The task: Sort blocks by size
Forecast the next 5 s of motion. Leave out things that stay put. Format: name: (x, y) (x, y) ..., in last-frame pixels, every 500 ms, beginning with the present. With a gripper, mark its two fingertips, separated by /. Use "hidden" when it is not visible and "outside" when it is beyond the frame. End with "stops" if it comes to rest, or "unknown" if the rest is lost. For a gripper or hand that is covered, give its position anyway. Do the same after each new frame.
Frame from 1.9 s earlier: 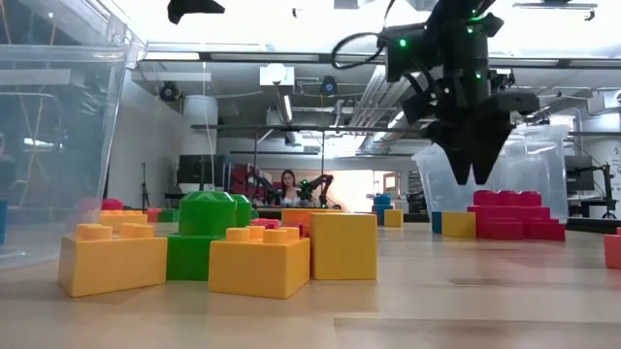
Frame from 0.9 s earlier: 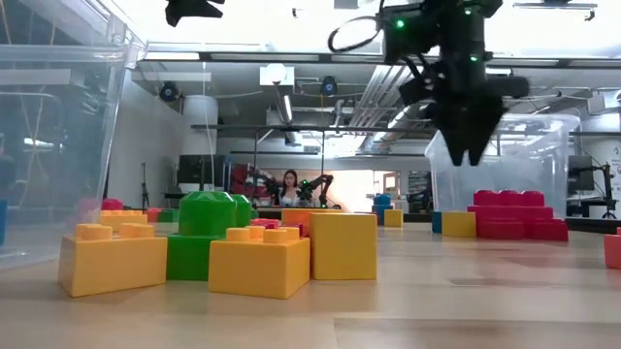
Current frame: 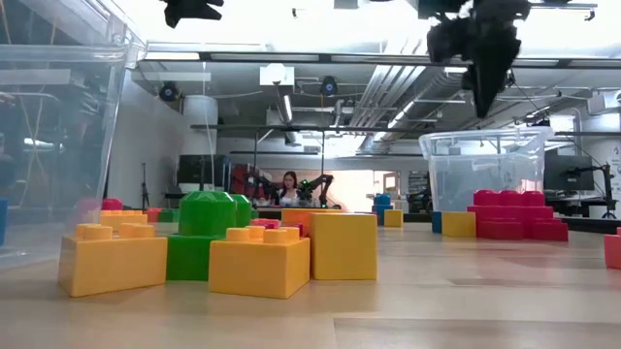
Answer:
long red three-stud block: (510, 214) (510, 214) (510, 214) (510, 214) (510, 214) (510, 215) (488, 215) (456, 214) (455, 214) (455, 214) (446, 192)
small yellow block: (459, 224) (459, 224) (459, 224) (459, 224) (459, 224) (459, 224) (437, 224) (403, 224) (402, 224) (402, 224) (395, 224)
robot's left gripper: (218, 9)/outside (218, 9)/outside (218, 9)/outside (220, 13)/(222, 1) (223, 19)/(225, 7) (222, 20)/(224, 8) (222, 20)/(225, 8) (222, 21)/(224, 8) (221, 22)/(224, 9) (220, 15)/outside outside
robot's right gripper: (487, 108)/(483, 119) (528, 133)/(524, 135) (536, 133)/(534, 129) (534, 128)/(531, 125) (451, 100)/(460, 104) (516, 180)/(517, 180) (503, 192)/(503, 192) (420, 109)/(420, 109) (435, 152)/(422, 150) (443, 202)/(423, 200) (439, 222)/(428, 218)

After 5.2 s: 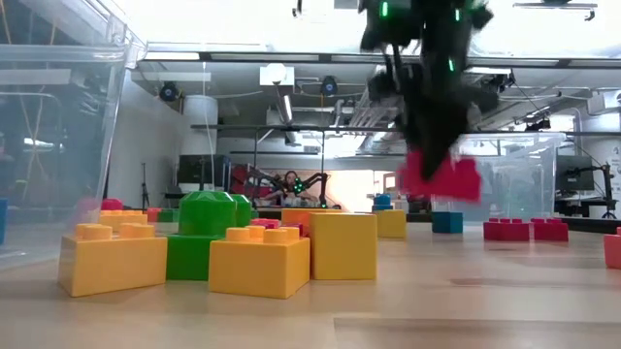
long red three-stud block: (440, 176) (458, 83) (477, 196) (469, 197) stops
long teal block: hidden hidden hidden hidden hidden hidden hidden hidden (596, 81) (476, 74) (496, 181)
robot's right gripper: (421, 178)/(413, 177) (441, 84)/(448, 80) (450, 99)/(472, 96) (425, 20)/(442, 52) outside outside outside outside (579, 69)/(600, 74) (466, 56)/(479, 56) (480, 137)/(501, 135)

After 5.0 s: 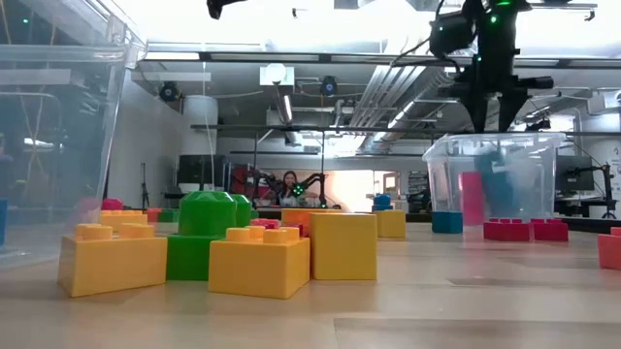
long teal block: (496, 181) (497, 197) (498, 213) (499, 216) stops
large blue block: hidden hidden hidden hidden hidden hidden (572, 88) (537, 88) (494, 176) (485, 198) (486, 198)
salmon four-stud block: (615, 249) (615, 249) (615, 249) (615, 249) (615, 249) (612, 249) (594, 250) (589, 250) stops
robot's right gripper: (480, 137)/(501, 135) (448, 65)/(467, 72) (553, 19)/(582, 40) outside outside outside outside (518, 80)/(535, 83) (474, 84)/(507, 93) (476, 3)/(496, 50) outside

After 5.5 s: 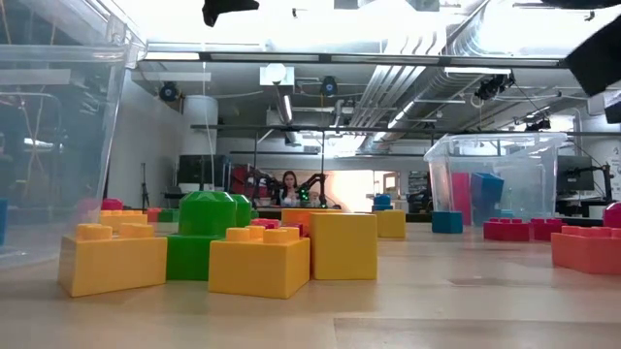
large blue block: (486, 199) (486, 199) (486, 199) (486, 199) (475, 202) (468, 205) stops
flat green block: hidden hidden hidden (508, 85) (516, 163) (526, 216) stops
large red block: (617, 229) (617, 229) (617, 229) (617, 229) (617, 229) (617, 229) (617, 229) (617, 229) (618, 229) (593, 196) (546, 171)
robot's left gripper: outside outside outside outside outside (255, 0)/outside (255, 0)/outside (254, 2)/outside (254, 2)/outside (254, 2)/outside (258, 12)/outside
robot's right gripper: outside outside outside (501, 74)/(514, 75) (470, 78)/(493, 83) (450, 20)/(467, 54) (582, 154)/outside (593, 225)/outside (596, 263)/outside (615, 270)/outside (436, 96)/(451, 104)

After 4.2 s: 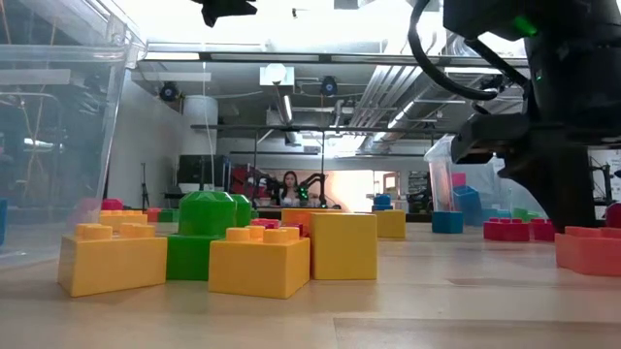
large red block: (619, 229) (576, 174) (526, 169) (490, 173) (505, 204) stops
blue round-stud block: (382, 209) (382, 209) (382, 209) (382, 209) (382, 209) (383, 209) (384, 209) (386, 209) (389, 173) (394, 111) (435, 122)
robot's left gripper: (254, 2)/outside (254, 2)/outside (261, 32)/(263, 18) (261, 11)/outside outside (228, 3)/outside (228, 3)/outside (225, 8)/outside stops
robot's right gripper: (601, 276)/outside (527, 197)/(556, 200) (456, 88)/(470, 93) (451, 107)/(476, 114) (373, 126)/(395, 136) (357, 170)/(379, 171) (368, 197)/(391, 195) (371, 212)/(395, 210) (379, 208)/(389, 206) (374, 108)/(383, 107) (456, 104)/(466, 101)

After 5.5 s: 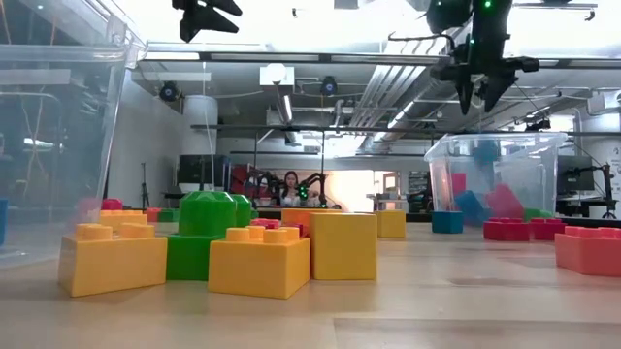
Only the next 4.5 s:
blue round-stud block: (485, 150) (487, 208) stops
robot's left gripper: (236, 22)/(239, 7) (235, 23)/(239, 7) (235, 23)/(238, 8) (235, 24)/(239, 8) (244, 38)/(248, 23) (239, 40)/(242, 25) (237, 42)/(240, 27) stops
robot's right gripper: (465, 114)/(486, 112) (439, 97)/(459, 99) (363, 3)/(372, 28) outside/(361, 1) (320, 51)/(304, 63) (286, 100)/(252, 99) (270, 120)/(219, 117) (222, 135)/(210, 135) (205, 151)/(204, 151) (209, 202)/(209, 202)

